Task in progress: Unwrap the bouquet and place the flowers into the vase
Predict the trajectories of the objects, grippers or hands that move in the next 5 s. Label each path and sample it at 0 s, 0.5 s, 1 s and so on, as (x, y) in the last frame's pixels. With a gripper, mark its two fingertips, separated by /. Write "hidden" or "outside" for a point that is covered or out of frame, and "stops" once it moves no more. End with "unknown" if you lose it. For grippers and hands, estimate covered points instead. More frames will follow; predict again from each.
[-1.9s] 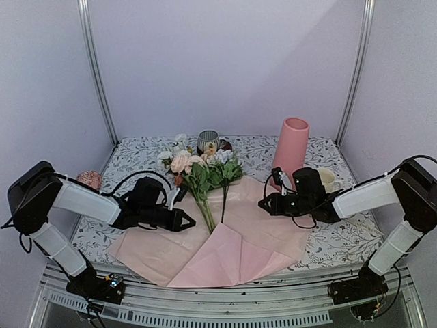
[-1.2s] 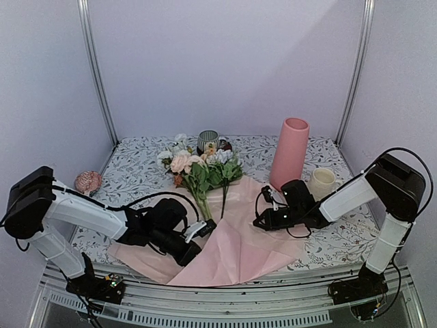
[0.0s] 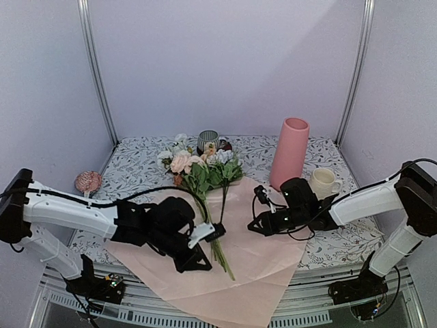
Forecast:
pink rose stem: (194, 186) (194, 186) (194, 186) (194, 186) (194, 186) (194, 186) (194, 186) (194, 186) (193, 186) (190, 185) (191, 177)
robot's left gripper: (210, 268)/(210, 268) (173, 215)/(184, 218) (185, 224)/(193, 227) (183, 235)/(191, 237) (182, 225)/(191, 228) (165, 212)/(185, 213) (164, 211)/(181, 212) (164, 211)/(181, 212) (163, 211)/(181, 212) (162, 209)/(180, 212) (164, 205)/(181, 207)
robot's right gripper: (249, 228)/(249, 228) (224, 238)/(227, 237) (225, 268)/(226, 267) (246, 307)/(246, 307) (241, 286)/(243, 284) (220, 242)/(224, 240) (210, 237)/(214, 235) (209, 231)/(215, 229) (210, 233)/(216, 231) (212, 230)/(213, 229) (207, 213)/(209, 212)

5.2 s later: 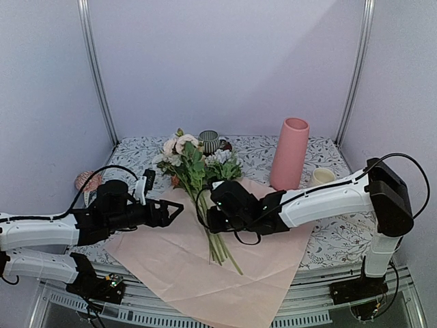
pink rose stem: (192, 174) (183, 160) (177, 155) (175, 152) (184, 146) (198, 140) (202, 141) (204, 141) (242, 113) (346, 45) (343, 22)
robot's left gripper: (166, 205)/(183, 207) (172, 197)/(181, 198) (179, 196)/(186, 196) (195, 199)/(196, 199) (202, 201)/(202, 201) (214, 211)/(215, 211) (215, 212)/(215, 213) (214, 214)/(214, 215) (206, 201)/(214, 218) (196, 197)/(207, 213) (196, 198)/(208, 214)
robot's right gripper: (209, 215)/(211, 214) (204, 214)/(205, 214) (202, 215)/(203, 214) (199, 221)/(201, 220) (202, 207)/(210, 202) (199, 193)/(206, 189) (204, 191)/(212, 186) (201, 194)/(207, 190) (217, 182)/(219, 181) (324, 68)/(326, 68) (329, 43)/(331, 43)

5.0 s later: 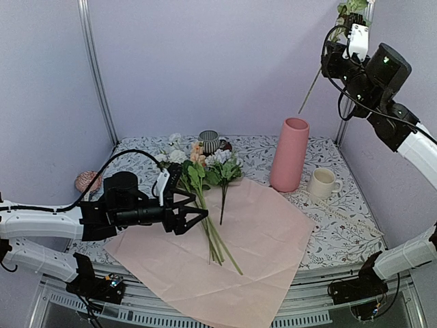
pink rose stem: (343, 22) (331, 34) (313, 63) (300, 88) (294, 98) stops
peach poppy stem: (202, 189) (202, 189) (202, 189) (202, 189) (202, 189) (202, 189) (202, 189) (202, 189) (199, 188) (197, 181) (195, 174)
robot's left gripper: (196, 198)/(208, 214) (194, 196)/(206, 211) (193, 197)/(205, 212) (190, 198)/(203, 213) (179, 198)/(195, 207) (167, 199)/(183, 203) (167, 204)/(184, 207) (167, 204)/(184, 208) (166, 208)/(183, 211) (168, 210)/(184, 212) (176, 219)/(188, 219)
robot's right gripper: (328, 43)/(330, 44) (317, 63)/(319, 63) (293, 113)/(299, 114) (298, 98)/(312, 99) (273, 162)/(283, 160) (236, 212)/(244, 209) (217, 235)/(225, 231) (219, 247)/(226, 243) (219, 245)/(221, 243) (222, 232)/(223, 231) (219, 230)/(220, 229)

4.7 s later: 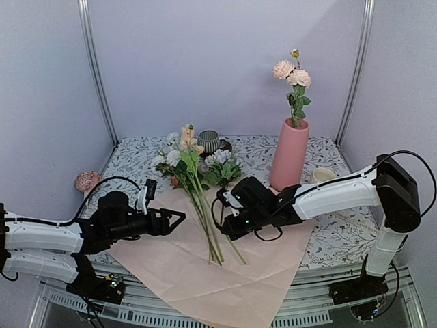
peach poppy stem: (197, 176) (193, 172) (189, 172) (188, 178) (187, 179) (186, 181) (185, 182) (185, 182) (185, 182) (185, 175) (182, 151)
robot's left gripper: (172, 215)/(185, 216) (180, 219)/(191, 218) (180, 217)/(191, 216) (179, 217)/(190, 215) (177, 220)/(188, 218) (176, 224)/(187, 221) (176, 229)/(186, 225) (186, 233)/(192, 230) (194, 231)/(199, 228) (194, 223)/(195, 223) (179, 202)/(179, 202)
robot's right gripper: (222, 231)/(223, 231) (216, 229)/(216, 229) (210, 229)/(211, 229) (208, 233)/(209, 233) (205, 236)/(207, 236) (202, 240)/(207, 239) (208, 233)/(213, 232) (214, 229)/(219, 228) (217, 229)/(223, 228) (218, 228)/(224, 227) (219, 222)/(224, 221)

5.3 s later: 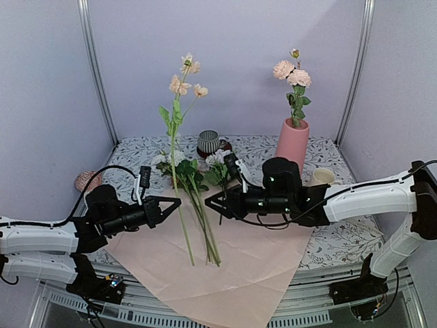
peach poppy stem: (180, 132) (195, 131) (210, 130) (246, 126) (317, 91) (355, 70) (358, 44) (361, 19) (349, 14) (339, 22) (325, 50)
robot's left gripper: (180, 202)/(180, 202) (192, 213)/(192, 213) (197, 218)/(197, 218) (189, 202)/(195, 219) (184, 200)/(194, 217) (187, 203)/(198, 219) (186, 202)/(198, 217) stops
robot's right gripper: (205, 203)/(212, 199) (187, 173)/(194, 167) (189, 172)/(191, 171) (225, 168)/(226, 167) (292, 131)/(294, 131) (332, 104)/(334, 104) (346, 61)/(349, 62) (342, 35)/(345, 35) (333, 38)/(336, 38) (326, 47)/(328, 47) (312, 83)/(315, 83)

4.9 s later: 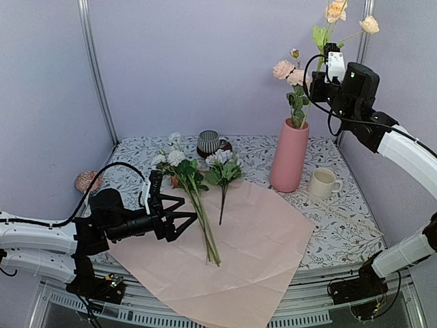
peach poppy stem: (328, 41) (313, 88) (314, 91) stops
white rose stem: (184, 183) (184, 183) (184, 183) (184, 183) (184, 183) (184, 183) (184, 183) (184, 183) (184, 183) (179, 178) (166, 165)
robot's left gripper: (184, 201)/(197, 216) (184, 202)/(197, 217) (186, 204)/(199, 218) (191, 208)/(208, 219) (184, 210)/(205, 216) (178, 211)/(194, 211) (184, 218)/(192, 216) (187, 217)/(194, 214) (195, 216)/(200, 214) (197, 211)/(197, 210) (183, 201)/(183, 201)
robot's right gripper: (314, 74)/(316, 74) (294, 112)/(310, 112) (300, 119)/(320, 121) (296, 167)/(311, 166) (283, 189)/(295, 186) (253, 183)/(265, 179) (251, 192)/(263, 187) stops

